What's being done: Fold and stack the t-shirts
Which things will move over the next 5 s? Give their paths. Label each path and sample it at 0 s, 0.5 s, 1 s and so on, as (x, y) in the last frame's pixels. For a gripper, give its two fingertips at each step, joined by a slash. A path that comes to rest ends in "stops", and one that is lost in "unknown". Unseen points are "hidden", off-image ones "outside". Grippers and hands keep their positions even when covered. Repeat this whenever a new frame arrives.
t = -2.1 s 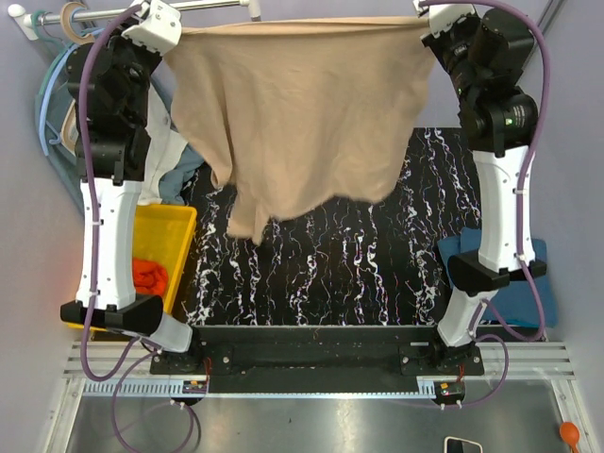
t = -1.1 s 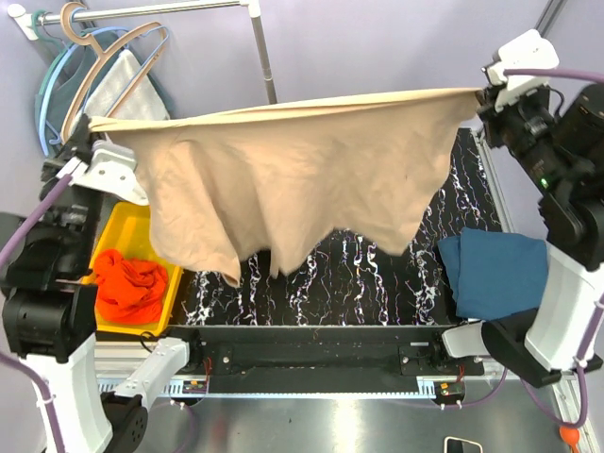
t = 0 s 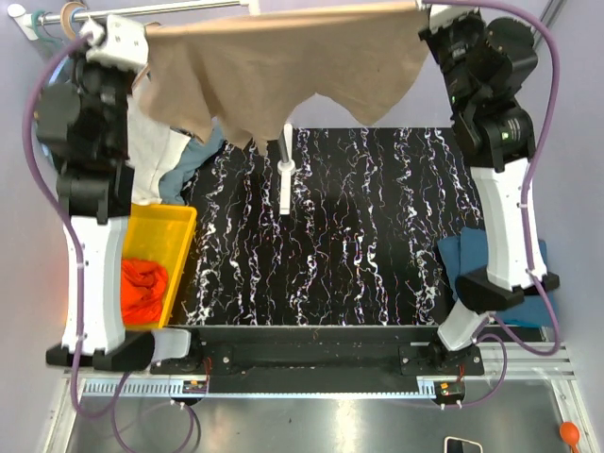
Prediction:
tan t-shirt: (278, 71) (292, 197) (304, 246) (298, 253) stops
robot's left gripper: (95, 27)/(98, 28) (197, 216)/(198, 218) (183, 258)/(190, 292) (196, 210)/(210, 245) (217, 164)/(237, 190) (225, 171)/(242, 194) (226, 171)/(240, 196) (223, 172)/(235, 198) (215, 182)/(227, 208) (216, 177)/(229, 203) (227, 164)/(241, 190)
robot's right gripper: (449, 5)/(449, 5) (432, 173)/(432, 173) (426, 277)/(438, 259) (419, 247)/(442, 219) (416, 181)/(445, 163) (401, 201)/(427, 188) (397, 205)/(422, 192) (402, 199)/(426, 184) (405, 193)/(429, 178) (399, 194)/(423, 179) (391, 195)/(414, 179)

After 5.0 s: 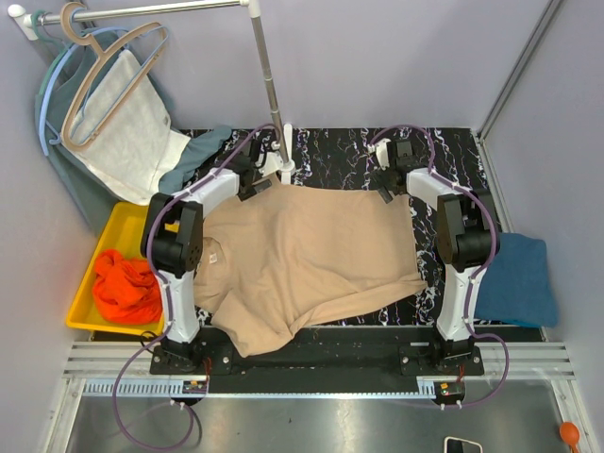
tan t-shirt: (295, 253) (296, 250) (297, 246) (298, 236) (298, 230) stops
metal clothes rack with hangers: (198, 66) (198, 66) (199, 65) (204, 61) stops
robot's left gripper: (226, 164)/(241, 190) (231, 171)/(243, 196) (230, 161)/(242, 186) (235, 150)/(244, 175) (232, 146)/(242, 170) (213, 150)/(226, 175) (211, 177)/(226, 206) (236, 255)/(238, 290) (243, 277)/(240, 313) (245, 297)/(239, 332) (258, 308)/(249, 342)
robot's right gripper: (391, 195)/(414, 179) (394, 195)/(416, 178) (395, 184)/(416, 167) (394, 171)/(414, 154) (395, 170)/(415, 153) (392, 183)/(412, 164) (395, 191)/(420, 171) (400, 255)/(421, 231) (398, 254)/(418, 234) (401, 264)/(420, 243) (403, 269)/(422, 248)

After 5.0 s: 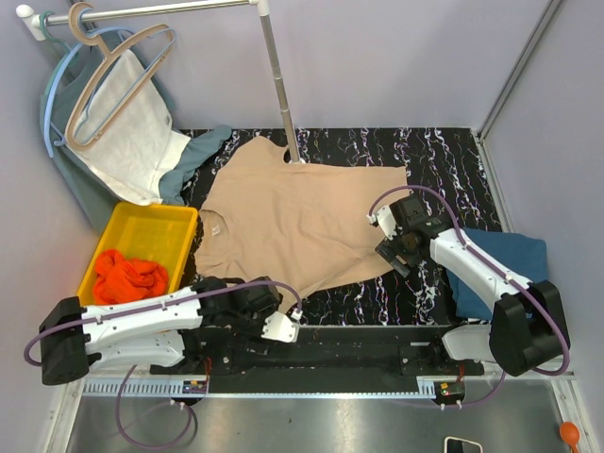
robot's left gripper: (258, 308)/(249, 342) (262, 311)/(254, 339) (258, 320)/(252, 341) (259, 324)/(256, 332) (256, 325)/(256, 325) (254, 315)/(254, 316) (254, 314)/(254, 314) (254, 315)/(253, 315) (254, 315)/(254, 315) (254, 314)/(254, 314) (252, 302)/(252, 302)
robot's right gripper: (403, 269)/(422, 248) (403, 270)/(422, 250) (403, 271)/(422, 251) (403, 271)/(422, 251) (402, 269)/(422, 249) (397, 267)/(417, 247) (412, 265)/(431, 246) (413, 263)/(430, 245) (413, 257)/(423, 246) (418, 252)/(419, 251) (425, 253)/(425, 253)

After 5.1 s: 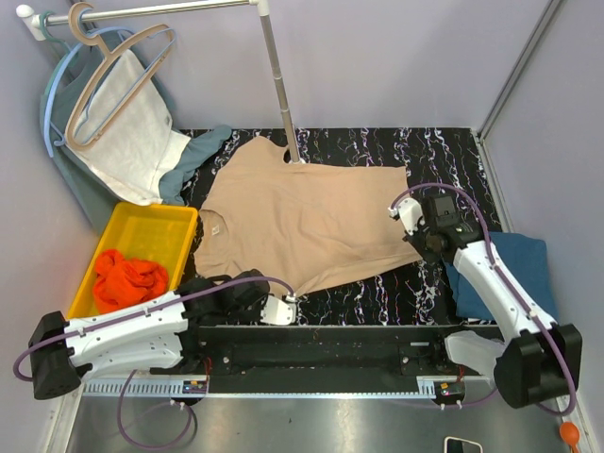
tan t-shirt: (299, 226) (300, 224) (301, 221) (302, 218) (303, 215) (305, 214) stops
robot's left gripper: (253, 300)/(253, 300) (250, 295)/(250, 295) (241, 283)/(241, 283) (240, 263)/(240, 263) (237, 238)/(237, 238) (238, 228)/(238, 228) (240, 228)/(240, 228) (245, 217)/(245, 218) (253, 205)/(253, 205) (257, 206)/(257, 206) (259, 204)/(259, 205)
robot's right gripper: (427, 253)/(427, 253) (430, 269)/(430, 269) (433, 269)/(433, 269) (435, 264)/(435, 264) (431, 252)/(431, 252) (424, 240)/(424, 240) (417, 234)/(417, 234) (413, 229)/(413, 229) stops

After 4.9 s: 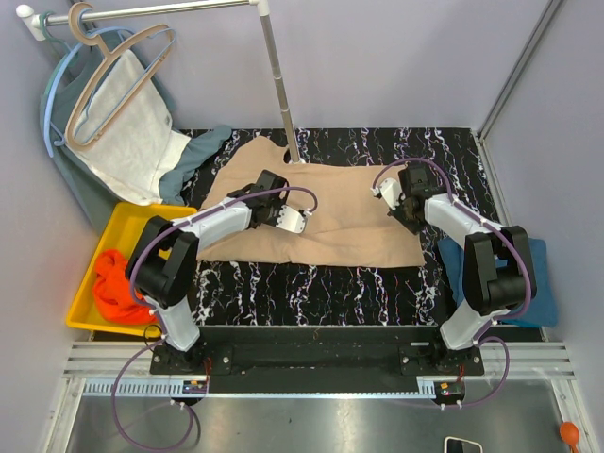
robot's left gripper: (259, 205)/(259, 205) (259, 200)/(259, 201) (249, 208)/(249, 208) (251, 202)/(251, 203) (257, 200)/(256, 201) (262, 177)/(256, 205) (236, 186)/(236, 218) (232, 218)/(232, 249) (235, 226)/(234, 256) (232, 230)/(230, 261) (226, 247)/(221, 277)
robot's right gripper: (415, 227)/(415, 227) (418, 237)/(418, 237) (422, 240)/(422, 240) (423, 240)/(423, 240) (422, 236)/(424, 234) (420, 238)/(426, 231) (417, 238)/(424, 231) (409, 235)/(417, 227) (407, 240)/(414, 233) (413, 243)/(419, 235) (423, 249)/(429, 241)

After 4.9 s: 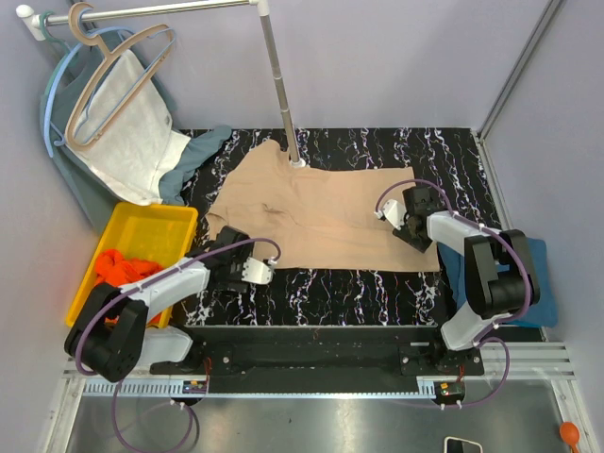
tan t-shirt: (314, 215) (316, 217) (316, 217) (316, 216) (316, 216) (313, 224) (309, 233) (306, 242) (309, 252) stops
robot's left gripper: (226, 244)/(221, 274) (230, 241)/(226, 273) (234, 222)/(234, 254) (234, 227)/(234, 258) (232, 228)/(232, 258) (229, 241)/(227, 272) (228, 256)/(222, 287) (228, 268)/(217, 298) (226, 285)/(211, 315) (246, 259)/(236, 293) (234, 243)/(233, 276)
robot's right gripper: (421, 246)/(427, 238) (428, 252)/(434, 244) (420, 243)/(432, 228) (414, 244)/(428, 230) (411, 257)/(423, 242) (409, 263)/(421, 248) (405, 274)/(417, 258) (404, 279)/(417, 263) (410, 293)/(420, 275) (414, 296)/(424, 277) (389, 248)/(404, 232)

